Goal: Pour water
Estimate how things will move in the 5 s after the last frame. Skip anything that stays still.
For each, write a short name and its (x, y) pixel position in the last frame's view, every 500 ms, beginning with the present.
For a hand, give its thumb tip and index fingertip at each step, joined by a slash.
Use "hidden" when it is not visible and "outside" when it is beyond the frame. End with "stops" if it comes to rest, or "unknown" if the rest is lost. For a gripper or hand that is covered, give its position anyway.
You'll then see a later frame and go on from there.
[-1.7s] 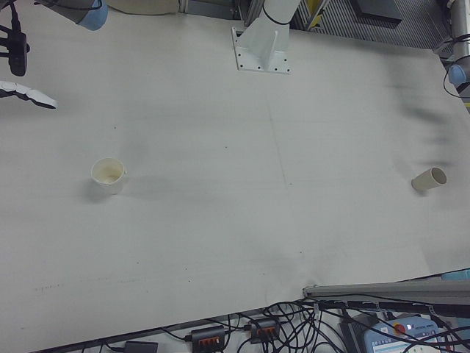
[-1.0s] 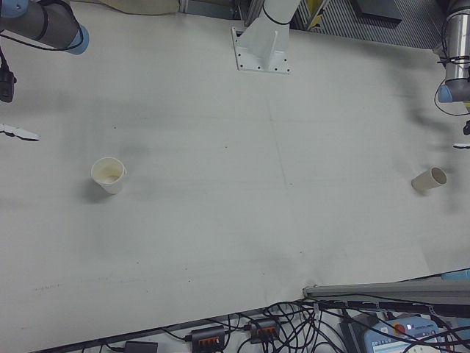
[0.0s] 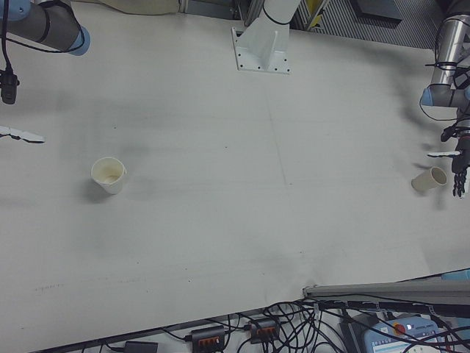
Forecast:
beige paper cup: (429, 179) (429, 179) (429, 179) (429, 179) (428, 179) (428, 179) (429, 181) (434, 176) (442, 170) (457, 164) (466, 159)
left robot hand: (45, 140)/(0, 208) (45, 141)/(0, 208) (45, 141)/(0, 209) (45, 141)/(0, 209) (43, 141)/(0, 208) (42, 140)/(0, 208) (32, 138)/(0, 206) (15, 139)/(0, 206) (14, 143)/(10, 207) (63, 156)/(49, 214) (95, 162)/(77, 215)
right robot hand: (427, 154)/(460, 197) (425, 156)/(457, 200) (422, 158)/(454, 203) (419, 160)/(447, 199) (417, 163)/(439, 192) (415, 165)/(430, 185) (415, 166)/(431, 187) (420, 161)/(438, 182) (428, 154)/(447, 177) (445, 146)/(462, 170) (455, 140)/(469, 165)

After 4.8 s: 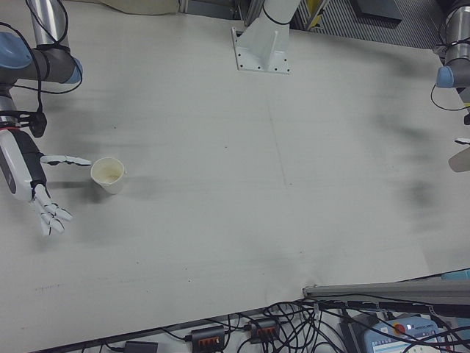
white paper cup: (109, 175) (109, 175) (109, 174) (112, 173) (118, 170) (136, 151) (158, 124) (181, 97) (216, 104) (256, 126) (290, 145)
beige paper cup: (466, 160) (466, 159) (467, 159) (468, 158) (469, 157) (454, 158) (432, 160) (409, 163) (383, 162) (355, 161) (332, 159)
left robot hand: (91, 163)/(72, 218) (101, 160)/(85, 212) (112, 157)/(98, 206) (123, 156)/(112, 200) (135, 156)/(126, 193) (153, 138)/(147, 175) (173, 111)/(170, 150) (194, 83)/(193, 125) (232, 93)/(237, 128) (278, 118)/(289, 143) (316, 139)/(332, 157)
right robot hand: (455, 140)/(469, 165) (456, 140)/(469, 165) (458, 140)/(469, 165) (460, 139)/(469, 164) (463, 137)/(469, 162) (447, 138)/(455, 163) (422, 140)/(433, 166) (397, 143)/(410, 168) (371, 142)/(382, 167) (345, 141)/(351, 165) (323, 139)/(325, 164)

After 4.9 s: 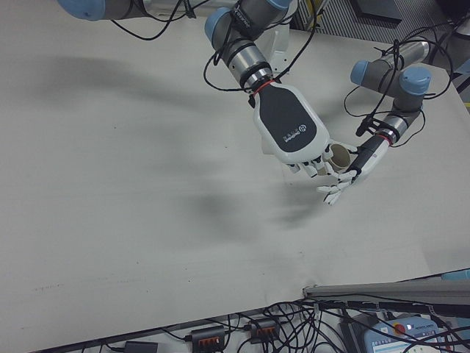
white paper cup: (289, 144) (290, 142) (252, 85) (165, 56) (29, 55) (12, 121) (11, 177) (16, 189) (21, 201) (24, 209) (24, 209)
beige paper cup: (332, 160) (334, 156) (354, 161) (387, 166) (433, 170) (442, 169) (445, 168) (443, 170) (441, 172) (439, 174) (436, 176)
left robot hand: (316, 138)/(332, 155) (314, 137)/(329, 157) (264, 70)/(275, 103) (180, 45)/(175, 84) (59, 66)/(26, 103) (39, 128)/(12, 160) (34, 171)/(12, 204) (33, 161)/(7, 205) (33, 150)/(3, 205) (32, 141)/(0, 205) (30, 138)/(0, 202)
right robot hand: (323, 140)/(325, 164) (325, 136)/(326, 164) (344, 141)/(349, 167) (375, 145)/(386, 171) (418, 150)/(437, 175) (427, 150)/(446, 174) (430, 150)/(449, 173) (428, 152)/(447, 175) (427, 153)/(444, 177) (426, 154)/(443, 180) (427, 154)/(442, 185)

